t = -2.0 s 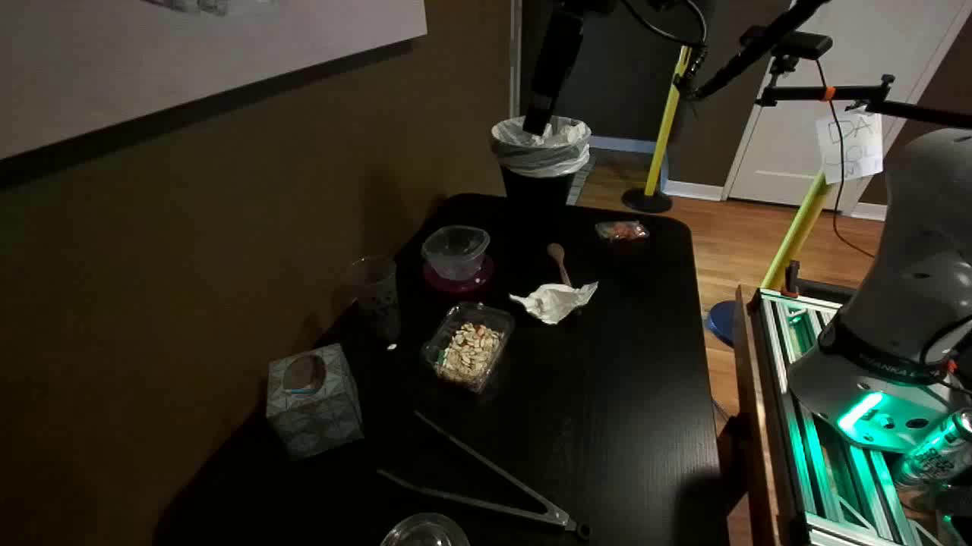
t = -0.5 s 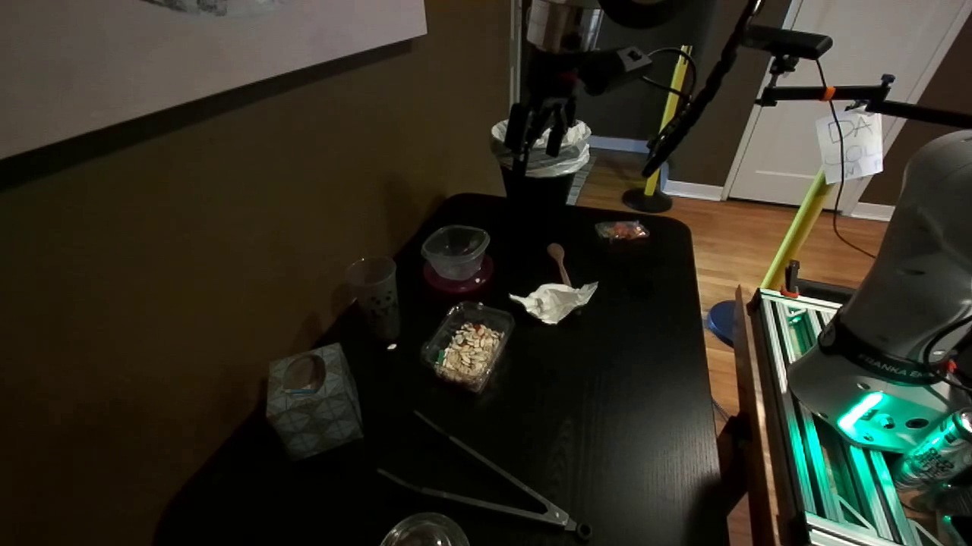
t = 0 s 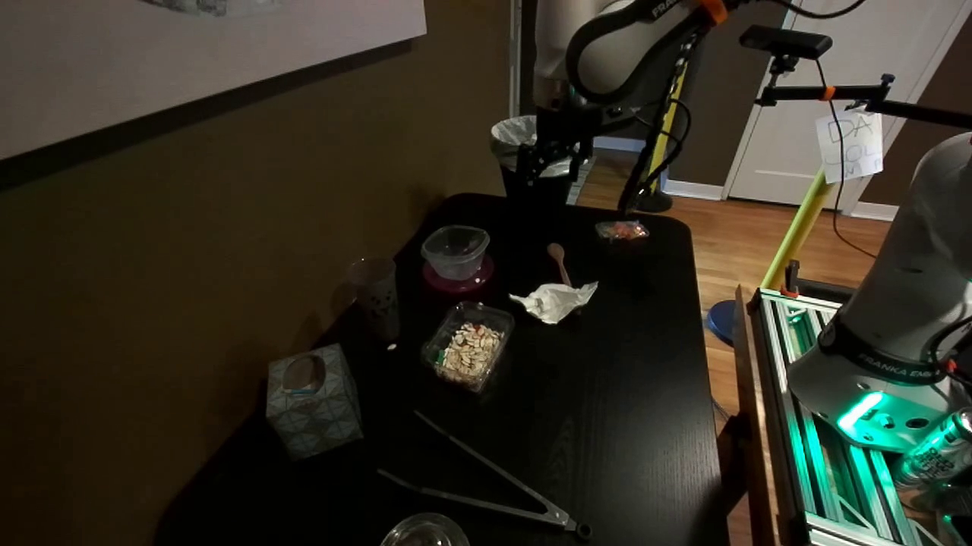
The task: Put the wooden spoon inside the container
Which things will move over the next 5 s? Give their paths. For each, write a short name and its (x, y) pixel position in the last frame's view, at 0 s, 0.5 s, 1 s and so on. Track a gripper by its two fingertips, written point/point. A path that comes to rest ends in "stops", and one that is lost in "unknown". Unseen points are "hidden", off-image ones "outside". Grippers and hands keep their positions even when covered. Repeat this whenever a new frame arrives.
gripper: (571, 179)/(535, 193) (581, 198)/(544, 211) (590, 220)/(554, 233) (589, 253)/(555, 265) (587, 254)/(553, 265) (587, 259)/(553, 264) (574, 256)/(541, 257) (573, 256)/(540, 254) (583, 254)/(551, 255) (577, 268)/(560, 269) (570, 271)/(564, 271)

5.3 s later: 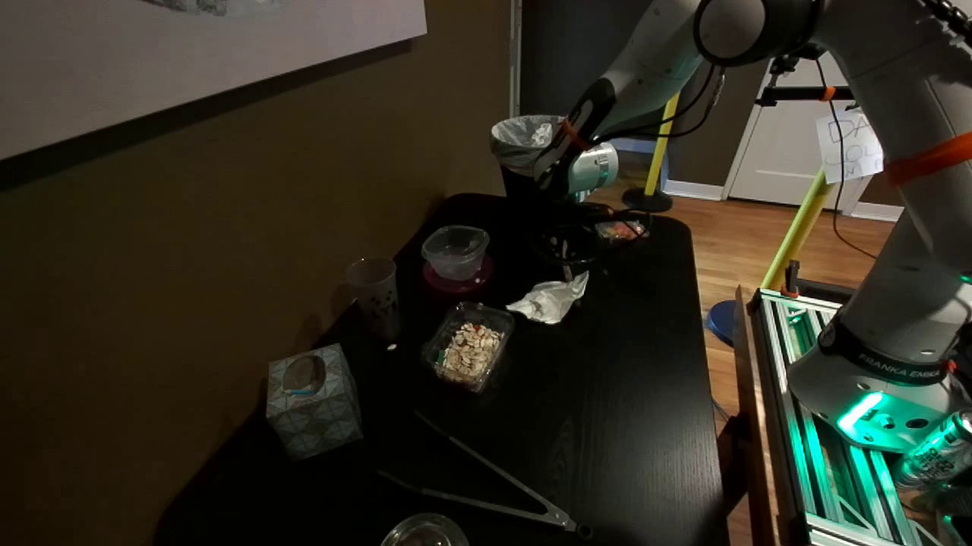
wooden spoon: (568, 273) (587, 246) (599, 243) (610, 245) (620, 247) (629, 248) (635, 251) (633, 265) (624, 270) (578, 286) (516, 295)
gripper: (569, 263)/(563, 263) (586, 239)/(580, 241) (598, 242)/(594, 244) (626, 245)/(623, 247) (613, 247)/(609, 249) (623, 254)/(621, 254) (636, 254)/(637, 252) (636, 269)/(640, 266) (630, 272)/(634, 268) (588, 291)/(593, 289) (518, 296)/(522, 297)

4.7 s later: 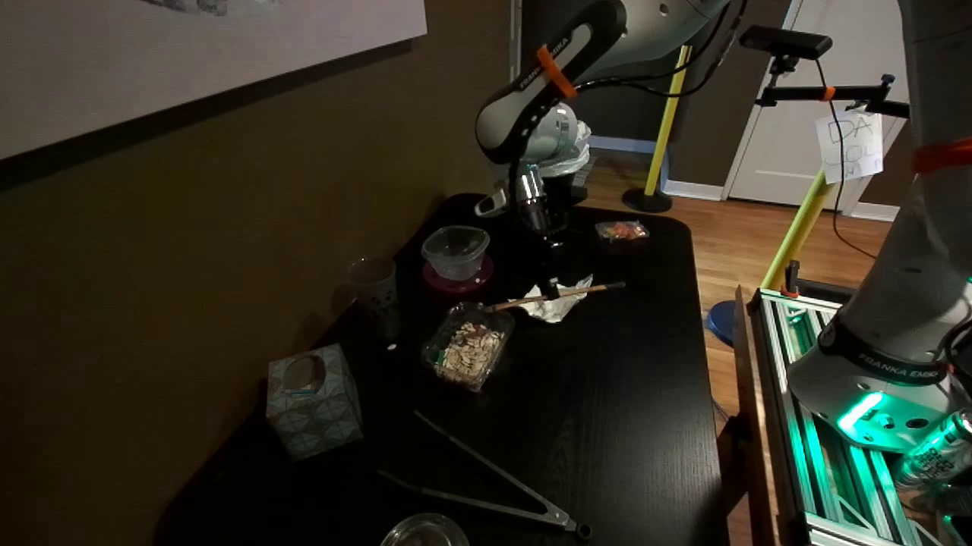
wooden spoon: (544, 297) (492, 292) (480, 293) (479, 287) (489, 294) (488, 297) (495, 323) (486, 330) (488, 320) stops
gripper: (553, 299)/(557, 298) (497, 291)/(502, 294) (489, 291)/(495, 295) (485, 282)/(491, 286) (494, 284)/(502, 286) (489, 279)/(497, 283) (504, 308)/(512, 312) (497, 317)/(504, 323) stops

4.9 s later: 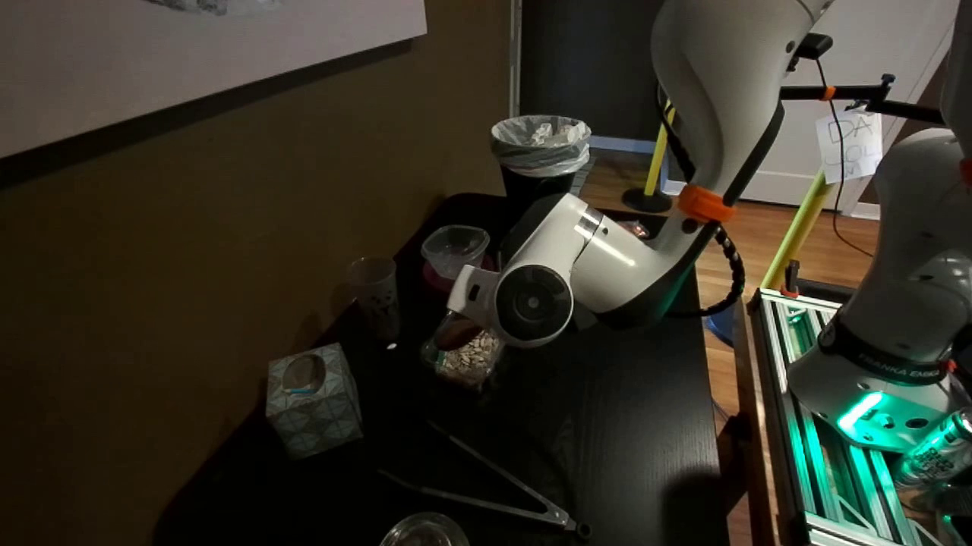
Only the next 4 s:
wooden spoon: (494, 318) (492, 316) (491, 296) (489, 302) (484, 313) (486, 321) (485, 333) stops
gripper: (501, 311)/(504, 319) (502, 312)/(506, 320) (501, 282)/(506, 288) (496, 284)/(503, 288) (491, 296)/(498, 300) (490, 306)/(497, 310) (482, 306)/(497, 318) (473, 297)/(503, 325) (475, 287)/(501, 318)

